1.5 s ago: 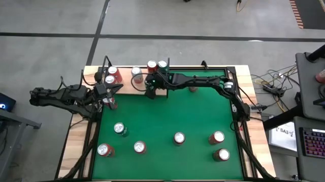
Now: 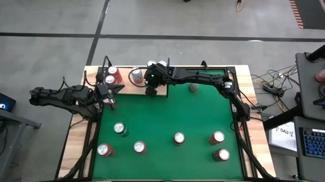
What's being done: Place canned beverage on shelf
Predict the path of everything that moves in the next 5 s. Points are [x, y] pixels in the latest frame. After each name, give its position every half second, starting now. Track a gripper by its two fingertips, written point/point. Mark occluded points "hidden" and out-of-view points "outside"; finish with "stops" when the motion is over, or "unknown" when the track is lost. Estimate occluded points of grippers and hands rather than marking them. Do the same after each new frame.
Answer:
green soda can: [153, 81] [156, 80] [158, 79] [159, 78] [160, 78] stops
robot's right gripper: [148, 81]/[148, 80] [154, 78]/[154, 78] [151, 76]/[151, 76] [153, 77]/[153, 77] [157, 76]/[157, 76] [155, 79]/[155, 79] [157, 83]/[157, 83] [159, 80]/[159, 80] [158, 80]/[158, 80] [159, 79]/[159, 78] [160, 77]/[160, 77]

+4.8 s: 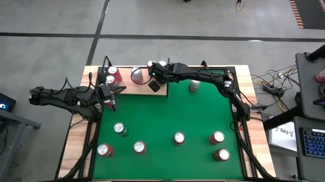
robot's left gripper: [126, 87]/[126, 87] [126, 87]/[126, 87] [126, 87]/[126, 87] [126, 87]/[126, 87] [126, 87]/[126, 87] [126, 87]/[126, 87] [132, 97]/[132, 97] [138, 118]/[138, 118] [144, 129]/[144, 129] [144, 125]/[144, 125] [142, 121]/[142, 121]
robot's right gripper: [159, 77]/[159, 77] [158, 77]/[158, 77] [161, 80]/[161, 80] [162, 78]/[162, 78] [161, 77]/[161, 77] [158, 82]/[158, 82] [156, 100]/[156, 100] [162, 110]/[162, 110] [172, 110]/[172, 110] [176, 109]/[176, 109] [186, 119]/[186, 119]

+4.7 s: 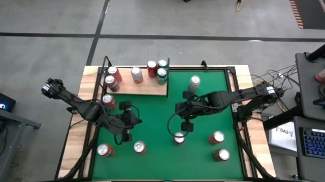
robot's left gripper: [142, 121]/[142, 121] [142, 120]/[142, 120] [143, 119]/[143, 119] [141, 112]/[141, 112] stops
robot's right gripper: [177, 113]/[177, 113] [195, 121]/[195, 121] [213, 138]/[213, 138] [222, 149]/[223, 149] [222, 151]/[222, 150] [219, 151]/[224, 149] [218, 155]/[230, 149] [222, 160]/[234, 155] [222, 160]/[235, 156] [220, 160]/[232, 155] [217, 157]/[227, 153]

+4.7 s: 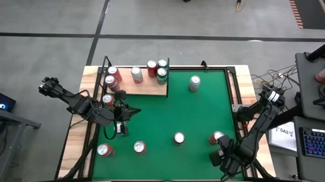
red soda can: [221, 155] [220, 155] [210, 158] [185, 137] [168, 114] [162, 102] [159, 91] stops
robot's left gripper: [141, 109]/[141, 109] [141, 109]/[141, 109] [141, 109]/[141, 109] [141, 109]/[141, 109] [141, 109]/[141, 111] [142, 102]/[143, 110] [147, 87]/[151, 98] [152, 85]/[156, 96] [154, 85]/[159, 96] [154, 84]/[160, 97] [157, 83]/[163, 95]
robot's right gripper: [218, 159]/[230, 154] [217, 157]/[226, 154] [208, 160]/[216, 155] [184, 144]/[189, 135] [169, 118]/[173, 108] [163, 108]/[167, 97] [160, 92]/[165, 84] stops

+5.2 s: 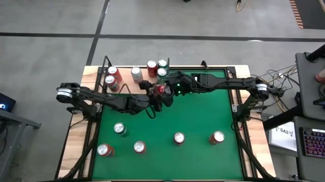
red soda can: [158, 90] [158, 90] [151, 99] [131, 113] [136, 113] [142, 110] [146, 109] [151, 106] [154, 95] [157, 86] [152, 84]
robot's left gripper: [159, 82]/[165, 94] [160, 84]/[164, 93] [156, 92]/[158, 102] [138, 110]/[132, 122] [147, 111]/[142, 123] [152, 107]/[149, 118] [155, 105]/[152, 117] [159, 105]/[157, 116] [157, 96]/[157, 113] [136, 79]/[141, 92] [122, 72]/[128, 85]
robot's right gripper: [159, 94]/[164, 87] [157, 94]/[162, 86] [163, 92]/[166, 80] [166, 106]/[164, 91] [157, 115]/[154, 99] [155, 118]/[152, 101] [148, 117]/[146, 101] [144, 114]/[143, 99] [145, 108]/[145, 96] [147, 87]/[154, 78] [143, 83]/[151, 77]

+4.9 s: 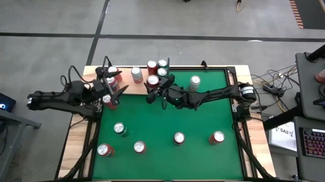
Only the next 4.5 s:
red soda can: [153, 83] [148, 87] [148, 89] [148, 89] [149, 88] stops
robot's left gripper: [122, 72]/[128, 85] [123, 73]/[129, 85] [124, 73]/[130, 86] [125, 74]/[131, 86] [125, 74]/[131, 87] [125, 74]/[131, 87] [126, 75]/[131, 88] [126, 75]/[131, 88] [129, 80]/[133, 93] [142, 87]/[146, 98]
robot's right gripper: [145, 82]/[153, 76] [142, 84]/[150, 79] [142, 84]/[151, 79] [141, 83]/[149, 79] [143, 83]/[151, 79] [143, 80]/[151, 77] [142, 80]/[151, 75] [138, 75]/[148, 71] [144, 71]/[153, 61] [178, 72]/[186, 63]

